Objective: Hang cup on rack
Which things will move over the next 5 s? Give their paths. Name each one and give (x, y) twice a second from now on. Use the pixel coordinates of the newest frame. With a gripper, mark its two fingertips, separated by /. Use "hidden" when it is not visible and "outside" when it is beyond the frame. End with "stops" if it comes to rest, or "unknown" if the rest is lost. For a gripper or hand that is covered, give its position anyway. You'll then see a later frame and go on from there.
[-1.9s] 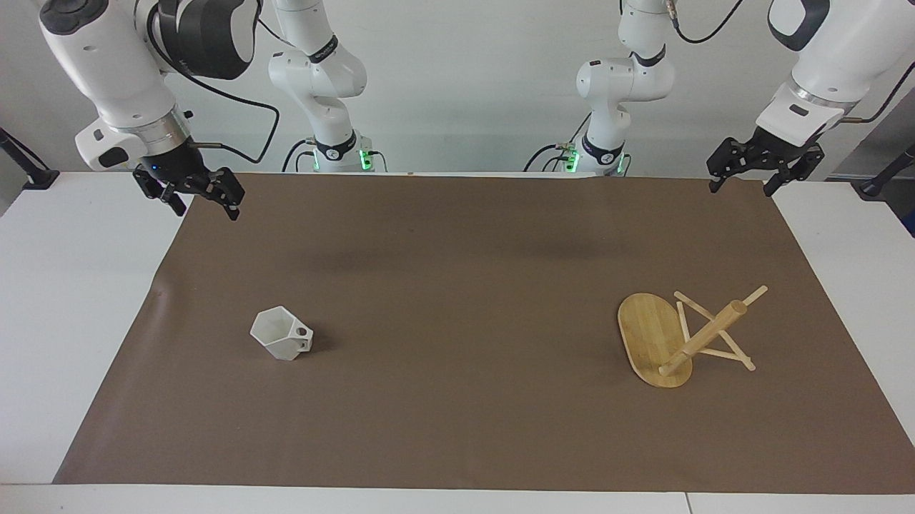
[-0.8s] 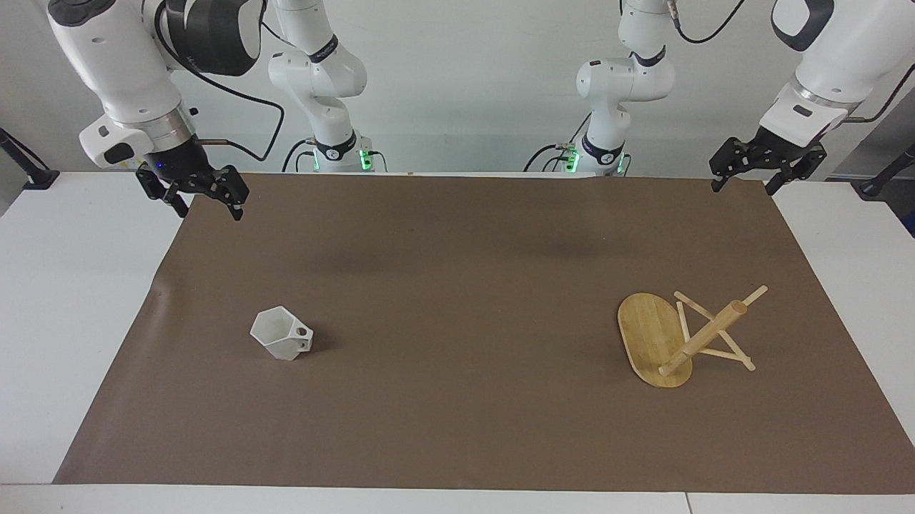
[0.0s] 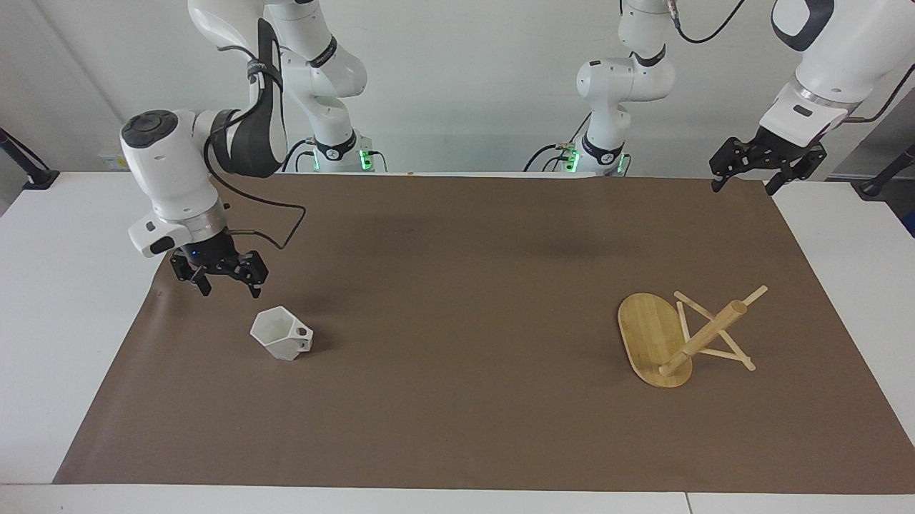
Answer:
white hexagonal cup: (282, 333) (282, 333) (282, 333) (281, 336) (275, 344) (276, 343) (319, 318) (403, 285) (476, 240) (510, 203) (536, 181)
robot's right gripper: (209, 294)/(255, 296) (217, 316)/(262, 318) (224, 337)/(267, 339) (233, 343)/(269, 344) (252, 344)/(255, 344) (254, 341)/(255, 341) (302, 316)/(304, 316) (377, 297)/(378, 296) (451, 252)/(452, 251) (494, 217)/(495, 215) (505, 206)/(506, 204)

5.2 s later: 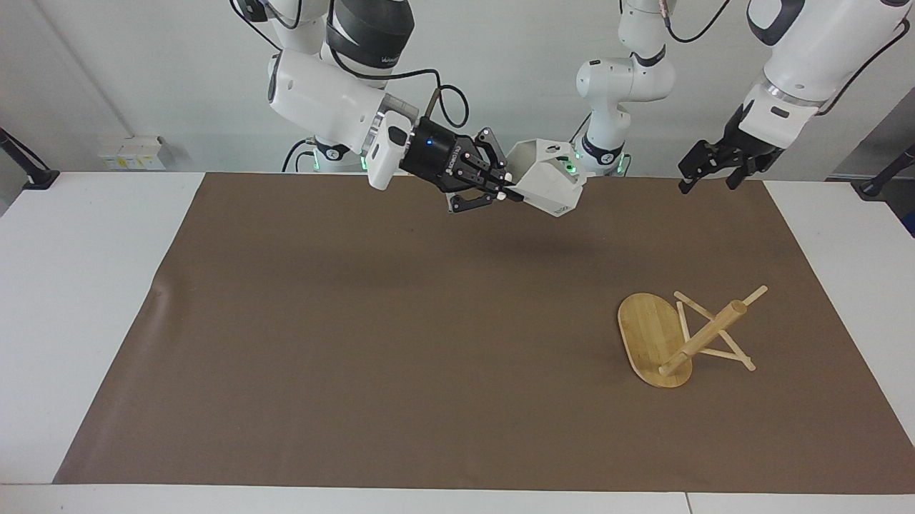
white hexagonal cup: (545, 177) (562, 171) (569, 173) stops
robot's left gripper: (685, 190)/(729, 185) (664, 197)/(677, 178) (660, 199)/(648, 166) (634, 207)/(617, 166) (620, 211)/(603, 166) (618, 214)/(598, 170) (596, 214)/(578, 170) (592, 212)/(576, 167) (587, 209)/(575, 173) stops
robot's right gripper: (520, 198)/(521, 196) (536, 192)/(536, 190) (547, 195)/(548, 193) (546, 198)/(547, 196) (546, 198)/(547, 196) (546, 198)/(547, 196) (553, 196)/(554, 194) (554, 196)/(555, 194) (554, 196)/(555, 194) (554, 196)/(555, 194) (550, 205)/(559, 184)

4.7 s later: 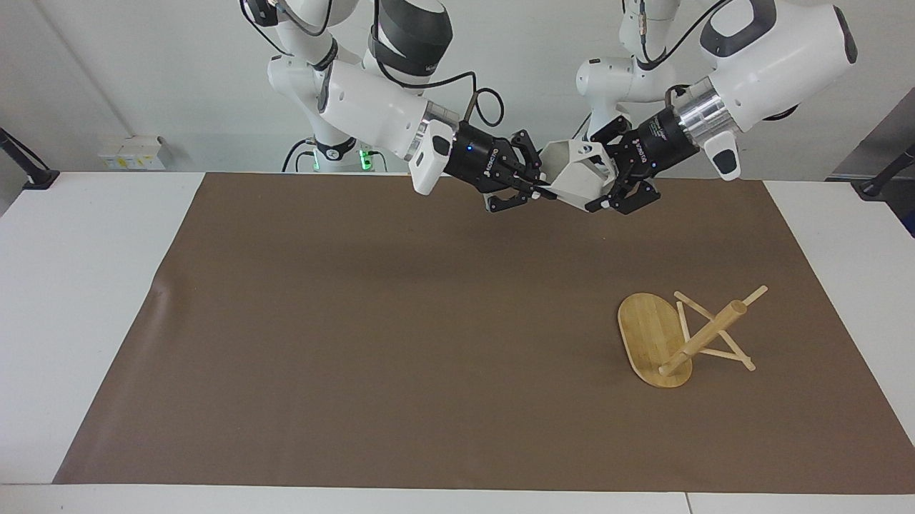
white hexagonal cup: (578, 174) (573, 178) (575, 184) (580, 201) (590, 216) (605, 238) (622, 268) (634, 286) (649, 297) (655, 309) (661, 315)
robot's left gripper: (588, 209)/(576, 173) (591, 211)/(579, 177) (594, 215)/(581, 182) (602, 232)/(585, 198) (614, 242)/(593, 210) (629, 257)/(603, 227) (644, 276)/(613, 251) (649, 289)/(617, 269) (659, 296)/(627, 278) (664, 306)/(632, 291) (667, 311)/(635, 297)
robot's right gripper: (554, 196)/(556, 194) (542, 214)/(561, 172) (532, 220)/(556, 167) (462, 251)/(495, 202) (364, 274)/(403, 234) (282, 263)/(330, 243) (253, 250)/(305, 242) (244, 244)/(296, 237) (233, 241)/(285, 235) (225, 232)/(276, 231) (227, 231)/(277, 231)

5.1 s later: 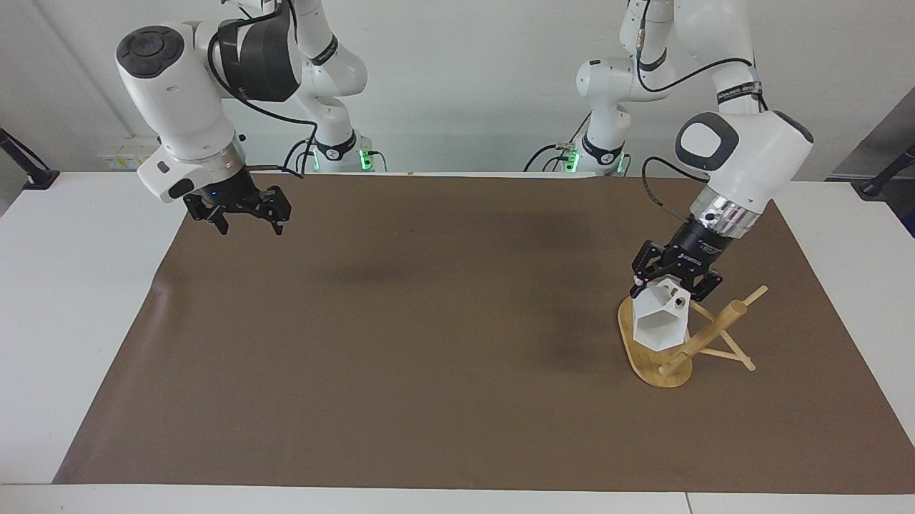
white hexagonal cup: (662, 316) (672, 321) (676, 324) stops
robot's left gripper: (667, 311)/(636, 298) (676, 314)/(645, 303) (679, 318)/(648, 309) (679, 319)/(649, 311) (683, 316)/(643, 305) (694, 304)/(651, 290) (707, 273)/(660, 252) (691, 255)/(661, 221) (669, 226)/(677, 199) (679, 212)/(715, 202) (695, 197)/(743, 195)
robot's right gripper: (227, 230)/(277, 231) (216, 242)/(269, 243) (224, 247)/(274, 250) (203, 245)/(251, 251) (179, 226)/(226, 234) (168, 211)/(214, 220) stops

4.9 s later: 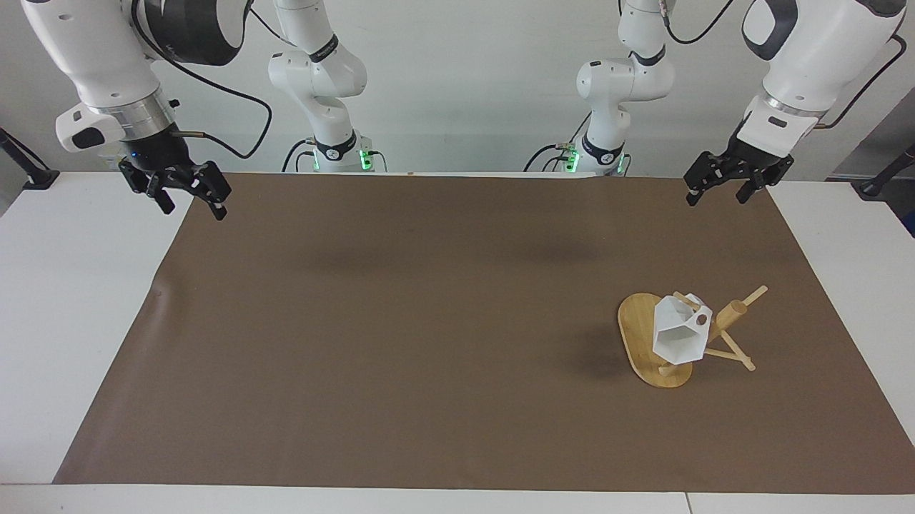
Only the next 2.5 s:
robot's left gripper: (693, 202)/(740, 199) (721, 188)/(771, 186) (722, 178)/(772, 176) stops

